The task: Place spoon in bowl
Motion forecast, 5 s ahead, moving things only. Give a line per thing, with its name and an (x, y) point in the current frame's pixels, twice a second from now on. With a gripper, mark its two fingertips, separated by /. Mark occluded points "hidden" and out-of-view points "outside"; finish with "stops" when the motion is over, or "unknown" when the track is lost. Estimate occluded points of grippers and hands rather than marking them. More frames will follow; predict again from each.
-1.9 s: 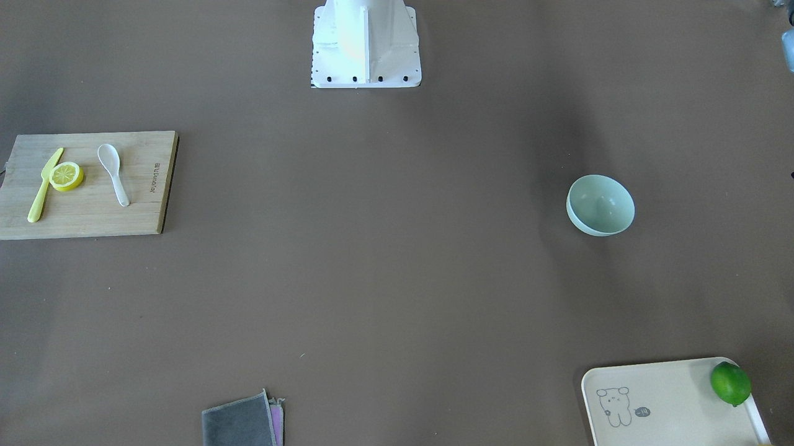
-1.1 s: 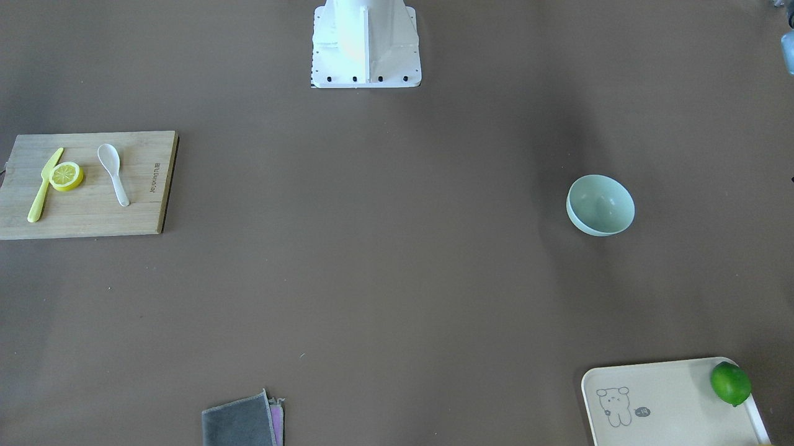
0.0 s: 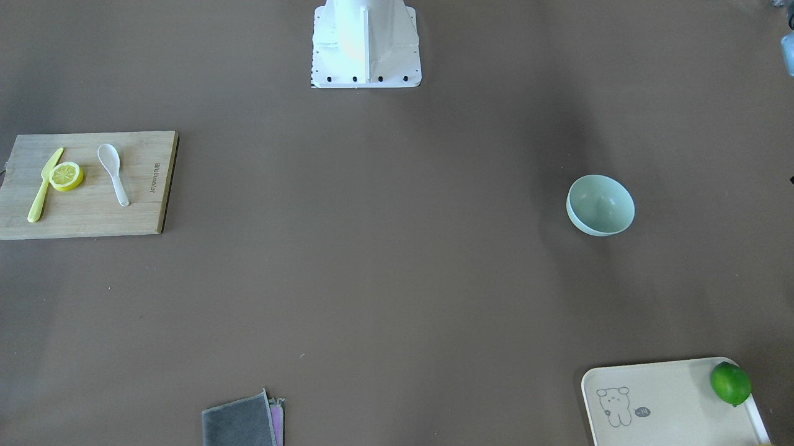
pale green bowl: (600, 206) (600, 206) (600, 206) (600, 206) (600, 206) (600, 206) (602, 205) (604, 204) (545, 210) (481, 215) (439, 218)
robot's left gripper: outside outside outside/(762, 191) (719, 222)/(676, 211) (654, 228)/(614, 221) (652, 230)/(614, 223) (652, 215)/(620, 207) (627, 208)/(624, 207) (602, 198)/(600, 197) (524, 216)/(522, 215) (430, 221)/(428, 220)

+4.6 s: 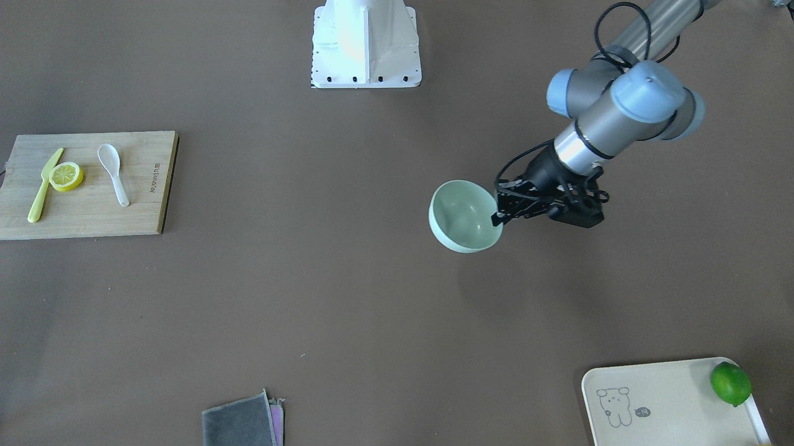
pale green bowl: (465, 217) (430, 218) (396, 219) (361, 221) stops
white spoon: (113, 172) (113, 172) (113, 172) (113, 172) (113, 172) (113, 172) (113, 172) (113, 172) (113, 171) (114, 170) (138, 171)
robot's left gripper: (497, 222)/(495, 221) (418, 220)/(416, 220) (399, 219)/(397, 219) (403, 211)/(378, 207) (449, 202)/(401, 195) (508, 202)/(458, 194) (525, 199)/(475, 190) (527, 199)/(477, 190) (527, 200)/(478, 191) (526, 199)/(477, 190) (532, 201)/(483, 192)
robot's right gripper: outside outside (3, 184)/outside (35, 178)/outside (74, 173)/(21, 191) (118, 172)/(70, 191) (131, 179)/(85, 197) (135, 184)/(90, 201) (133, 189)/(101, 201) (123, 194)/(114, 197) (128, 186)/(119, 189)

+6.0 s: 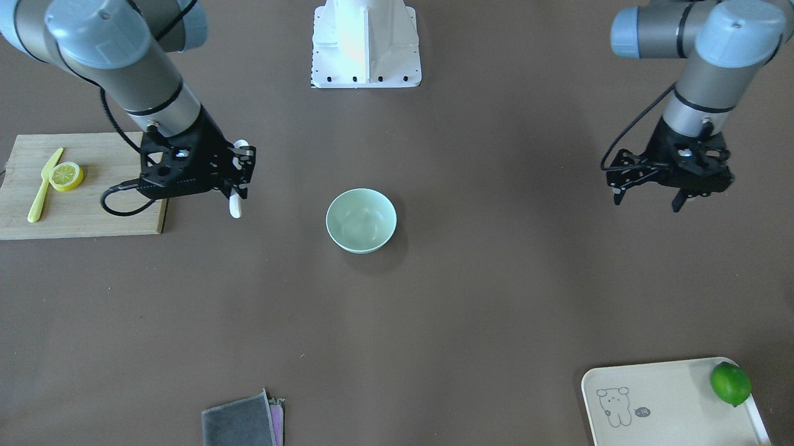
white spoon: (238, 177) (292, 196) (324, 214) (343, 231) (352, 236) stops
robot's left gripper: (682, 208)/(629, 201) (748, 199)/(691, 191) (751, 201)/(695, 193) (760, 201)/(703, 194) (764, 202)/(707, 195) (764, 204)/(706, 197) (768, 202)/(710, 195) outside/(749, 191) outside/(791, 172) outside outside
robot's right gripper: (255, 206)/(245, 207) (320, 235)/(310, 235) (352, 257)/(342, 258) (354, 266)/(345, 266) (365, 258)/(356, 258) (371, 254)/(350, 255) (346, 236)/(291, 236) (157, 215)/(95, 220) outside outside outside

